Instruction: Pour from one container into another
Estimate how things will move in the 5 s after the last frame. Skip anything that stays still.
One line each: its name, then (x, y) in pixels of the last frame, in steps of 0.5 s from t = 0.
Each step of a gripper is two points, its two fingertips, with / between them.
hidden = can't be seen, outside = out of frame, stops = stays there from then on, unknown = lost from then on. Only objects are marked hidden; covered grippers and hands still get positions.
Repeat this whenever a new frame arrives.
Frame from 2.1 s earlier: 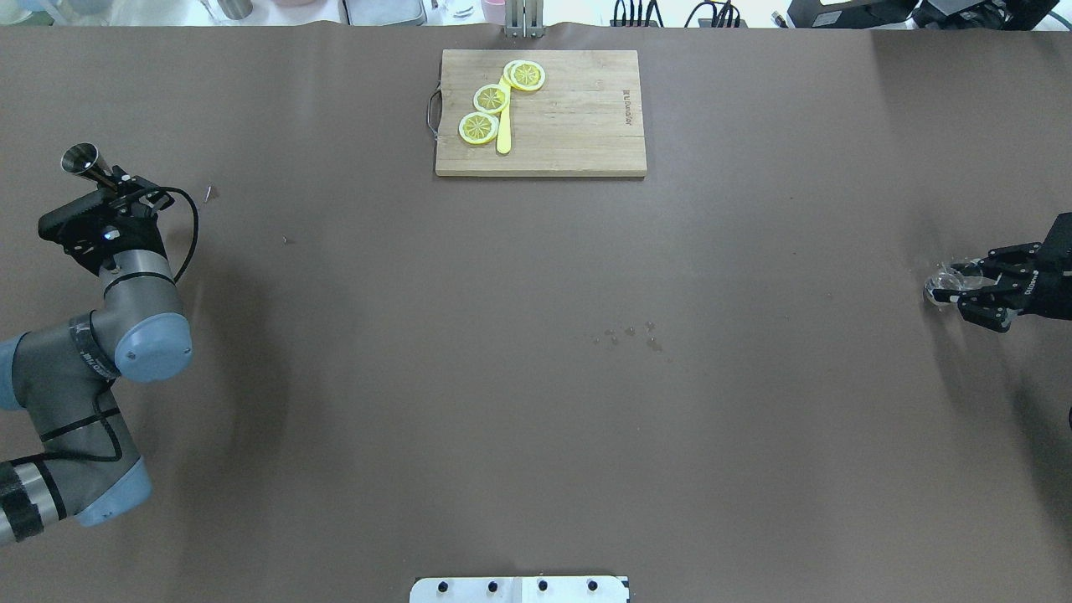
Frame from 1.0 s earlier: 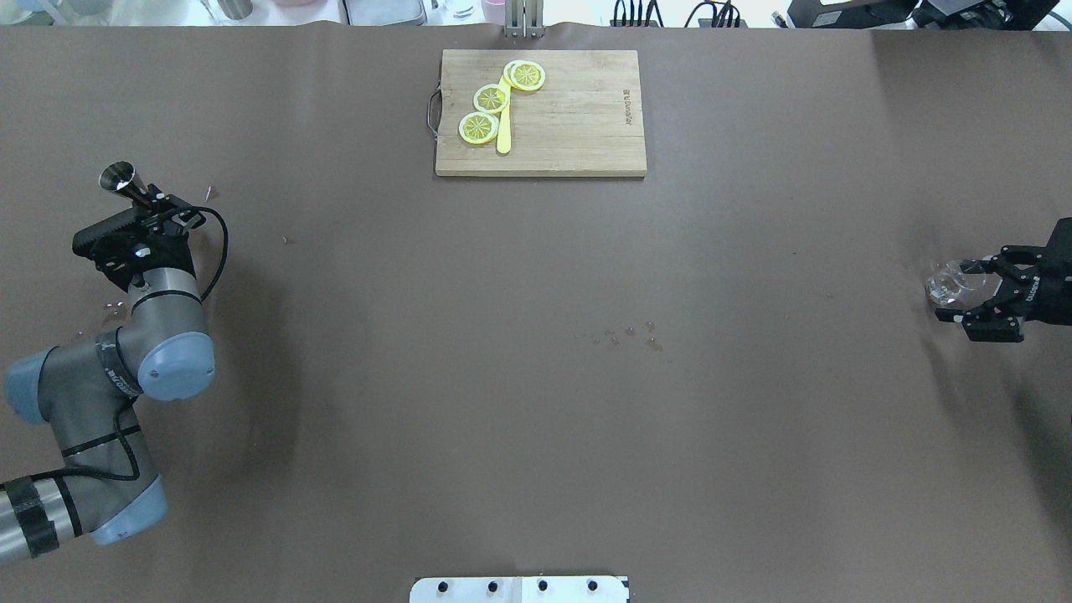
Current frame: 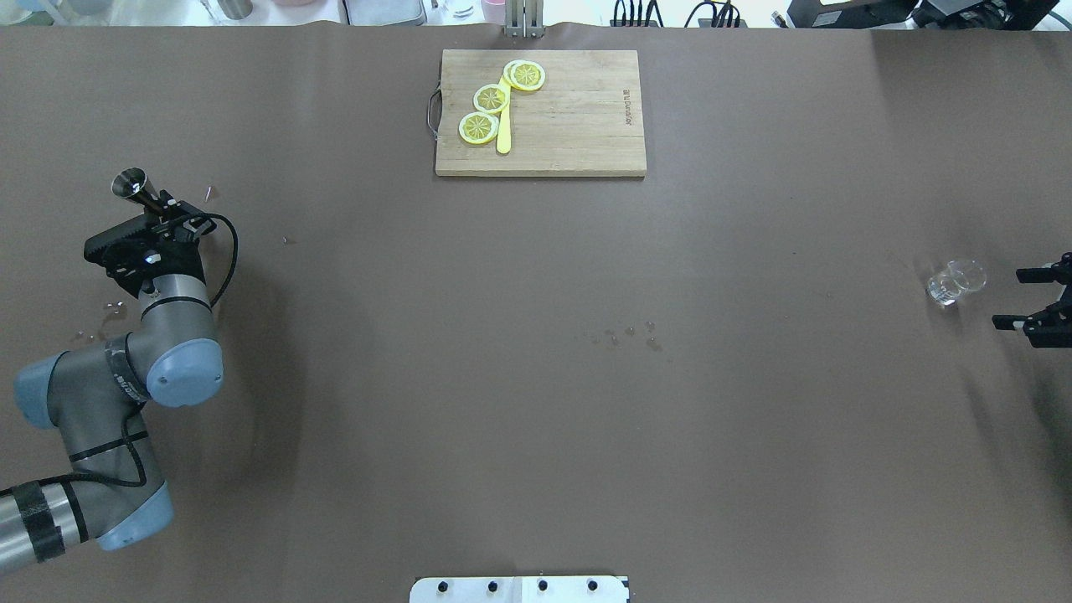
robot's left gripper: (153, 200)/(166, 194) (154, 200)/(167, 195) (151, 203)/(173, 194) (136, 214)/(188, 193) (138, 214)/(196, 189) (134, 209)/(193, 184) (105, 208)/(168, 184) (87, 192)/(155, 168) (68, 173)/(143, 151) (83, 173)/(164, 164) (102, 176)/(184, 181)
robot's right gripper: (991, 320)/(1013, 277) (1026, 311)/(1054, 278) (1064, 333)/outside outside outside outside outside outside outside outside outside

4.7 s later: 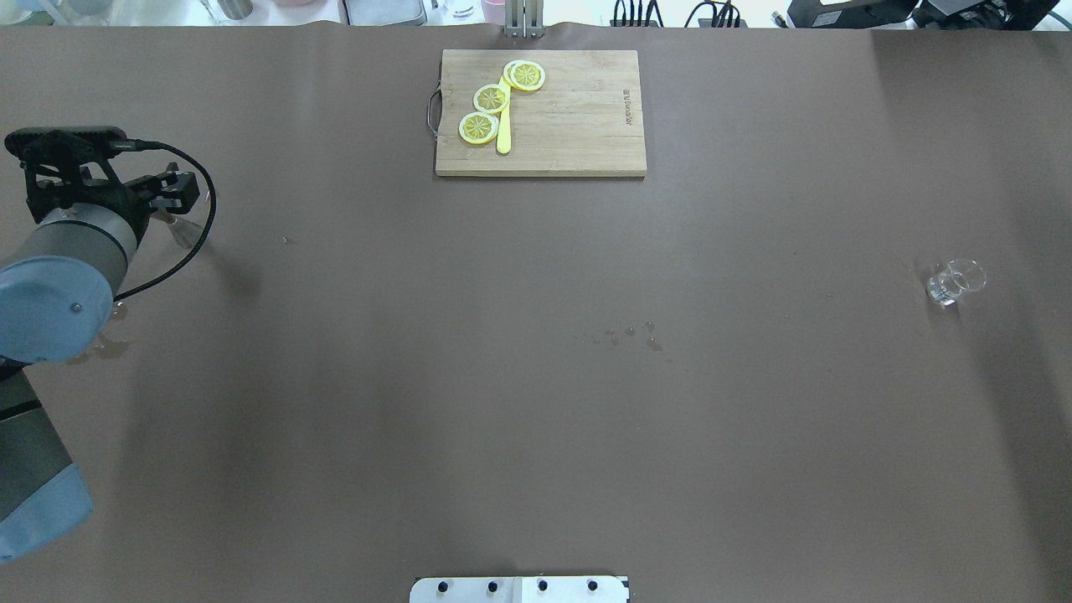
robot's left gripper: (91, 172)/(172, 169) (108, 180)/(188, 190) (97, 178)/(168, 209) (10, 143)/(72, 187) outside outside outside outside outside stops

